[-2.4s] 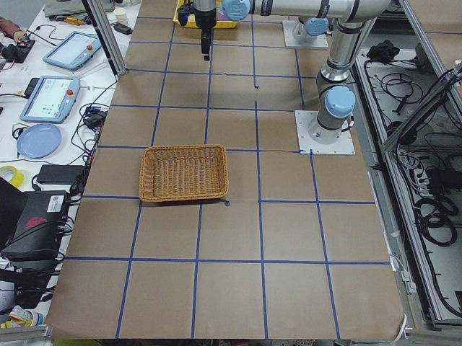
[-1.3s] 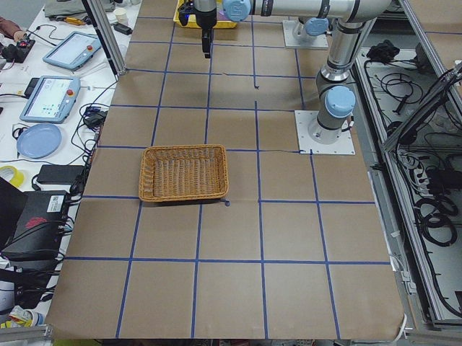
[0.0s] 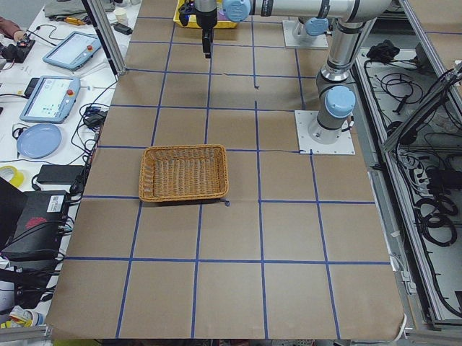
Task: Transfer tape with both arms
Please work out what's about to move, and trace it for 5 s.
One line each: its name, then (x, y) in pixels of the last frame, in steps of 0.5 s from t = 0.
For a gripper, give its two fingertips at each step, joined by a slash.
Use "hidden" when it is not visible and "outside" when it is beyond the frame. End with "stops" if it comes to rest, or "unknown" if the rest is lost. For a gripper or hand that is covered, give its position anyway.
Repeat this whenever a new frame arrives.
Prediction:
robot's right gripper: outside outside outside outside outside outside outside outside outside (213, 1)/outside (215, 10)/(210, 4)

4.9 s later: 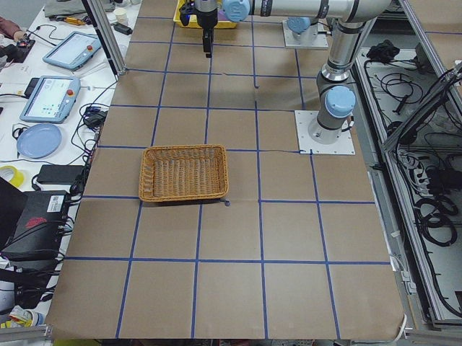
robot's left gripper: (209, 58)/(211, 43) (209, 58)/(211, 43) (209, 58)/(210, 44) (209, 58)/(210, 44) (208, 58)/(209, 44) (207, 59)/(209, 44) (207, 60)/(209, 45) (207, 60)/(209, 45) (205, 60)/(207, 45) (200, 58)/(202, 43) (195, 52)/(198, 38)
robot's right gripper: (215, 9)/(210, 3) (214, 9)/(213, 7) (210, 1)/outside outside (189, 18)/(188, 15) (185, 45)/(185, 43) (184, 62)/(184, 60) (185, 65)/(184, 61) (183, 55)/(182, 45) (190, 17)/(191, 7) outside

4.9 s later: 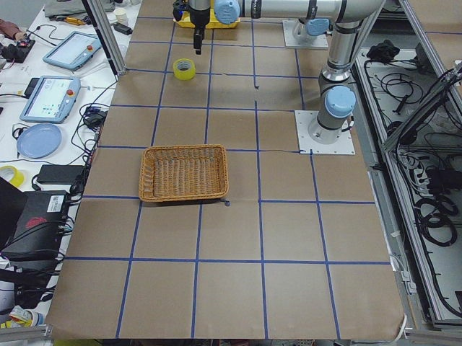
yellow tape roll: (184, 69) (184, 69) (184, 69) (184, 69) (185, 70) (186, 70) (184, 82) (181, 97) (180, 115) (187, 142) (193, 165)
robot's left gripper: (198, 54)/(201, 39) (184, 57)/(186, 41) (177, 73)/(180, 58) (177, 78)/(179, 64) (181, 81)/(183, 68) (186, 81)/(187, 75) (185, 81)/(185, 77) (175, 101)/(176, 97) (175, 140)/(176, 135) (186, 167)/(187, 163) (185, 178)/(187, 173)

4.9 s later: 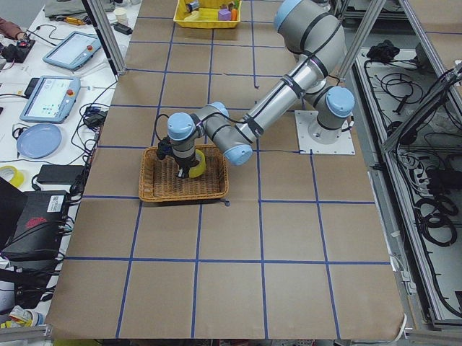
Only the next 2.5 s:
robot's left gripper: (186, 176)/(188, 172) (178, 182)/(185, 166) (174, 149)/(179, 132) (188, 107)/(191, 90) (201, 68)/(203, 52) (205, 58)/(207, 43)

